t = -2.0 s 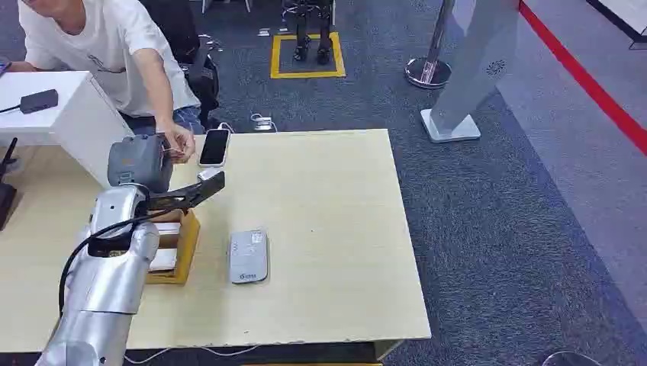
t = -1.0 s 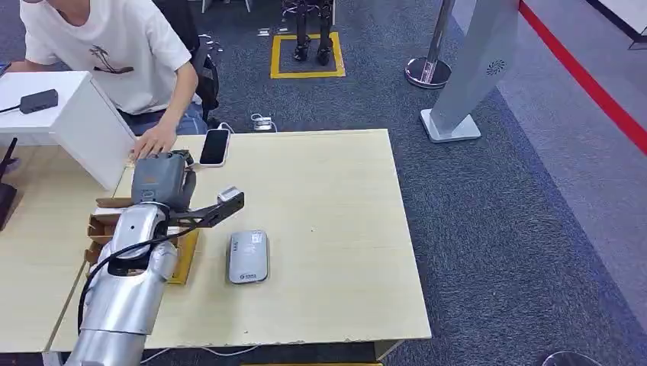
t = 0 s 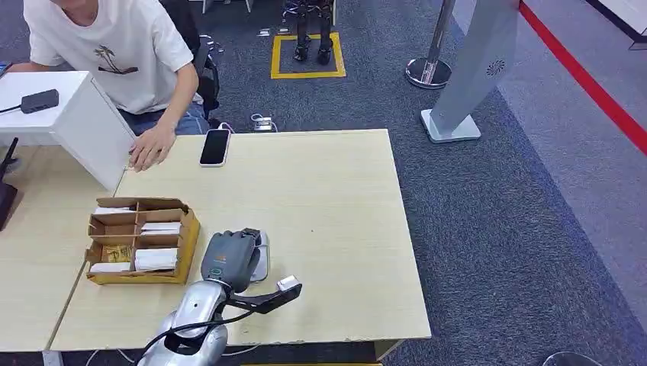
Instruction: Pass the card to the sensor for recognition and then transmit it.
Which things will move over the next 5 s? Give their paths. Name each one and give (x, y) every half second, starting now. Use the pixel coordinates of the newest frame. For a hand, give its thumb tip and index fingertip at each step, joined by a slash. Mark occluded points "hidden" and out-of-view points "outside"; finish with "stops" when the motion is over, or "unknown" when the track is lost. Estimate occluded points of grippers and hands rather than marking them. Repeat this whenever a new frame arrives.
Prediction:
yellow printed card: hidden hidden hidden (221, 230) (222, 232) (226, 238) (235, 246) (244, 253) (232, 240) (220, 227) (181, 196)
black smartphone in white case: (214, 147) (214, 147) (214, 147) (214, 147) (188, 106) (154, 87) (138, 82) (121, 77) (142, 86) (162, 95) (190, 117)
grey robot hand: (257, 250)/(258, 239) (242, 243)/(243, 232) (226, 236)/(227, 225) (222, 234)/(222, 222) (220, 237)/(220, 227) (224, 244)/(224, 233) (233, 251)/(233, 241) (242, 258)/(242, 248) (230, 245)/(229, 235) (218, 233)/(217, 222) (180, 202)/(178, 191)
human hand on the right: (131, 152)/(131, 166) (153, 151)/(159, 157) (174, 149)/(187, 149) (202, 141)/(224, 142) (186, 101)/(193, 108) (163, 78)/(149, 86) (146, 75)/(131, 85) (129, 71)/(113, 84) (148, 79)/(132, 95) (166, 87)/(151, 106) (190, 107)/(186, 129)

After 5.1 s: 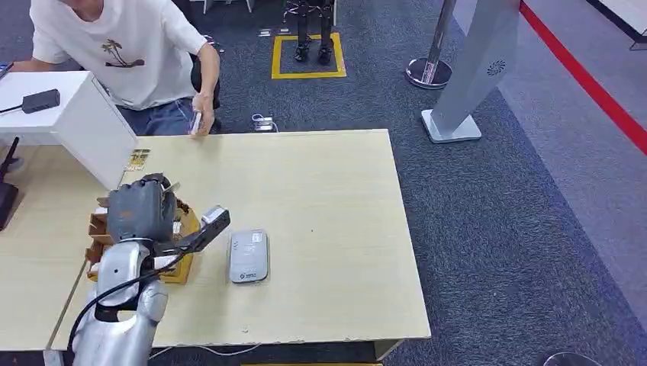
yellow printed card: (170, 188) (107, 150) (131, 151) (136, 152) (141, 153) (150, 155) (157, 157) stops
black smartphone in white case: (196, 123) (204, 152) stops
grey robot hand: (169, 193)/(167, 183) (106, 156)/(103, 145) (125, 158)/(122, 147) (137, 158)/(130, 143) (149, 158)/(139, 139) (168, 154)/(136, 116) (186, 165)/(150, 113) (202, 198)/(188, 138) (204, 232)/(201, 168) (201, 269)/(190, 205) (188, 289)/(170, 224)
human hand on the right: (195, 112)/(195, 135) (205, 151)/(217, 155) (128, 148)/(134, 166) (135, 148)/(141, 160) (143, 148)/(148, 154) (151, 146)/(156, 151) (154, 146)/(160, 153) (151, 151)/(154, 162) stops

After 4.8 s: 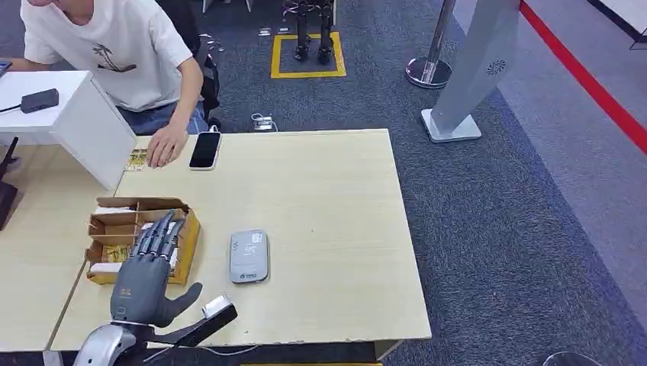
white card: (156, 260) (156, 260) (156, 260) (156, 260) (156, 260) (156, 260) (156, 259) (154, 256) (151, 250) (146, 243) (141, 237)
grey robot hand: (198, 285)/(182, 220) (172, 294)/(153, 230) (156, 296)/(138, 232) (157, 294)/(144, 231) (160, 291)/(153, 230) (161, 281)/(156, 233) (161, 268)/(157, 241) (159, 257)/(156, 243) (155, 250)/(153, 237) (151, 245)/(149, 231) (148, 240)/(146, 226)

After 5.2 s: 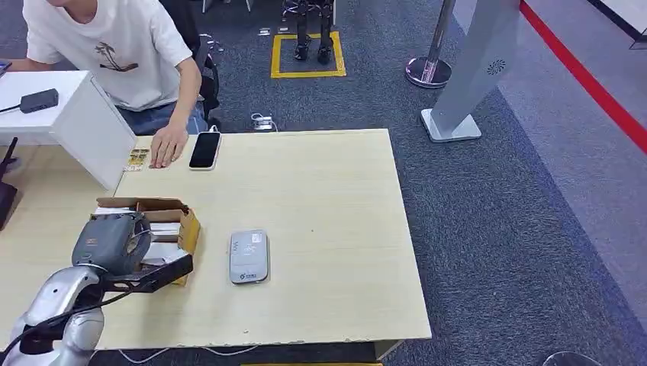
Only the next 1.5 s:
white card: (139, 235) (92, 188) (89, 140) (105, 134)
grey robot hand: (147, 238)/(145, 223) (100, 191)/(99, 178) (93, 145)/(89, 132) (109, 138)/(105, 126)
human hand on the right: (151, 156)/(153, 167) (149, 150)/(153, 161) (94, 131)/(106, 165) (114, 131)/(118, 145)

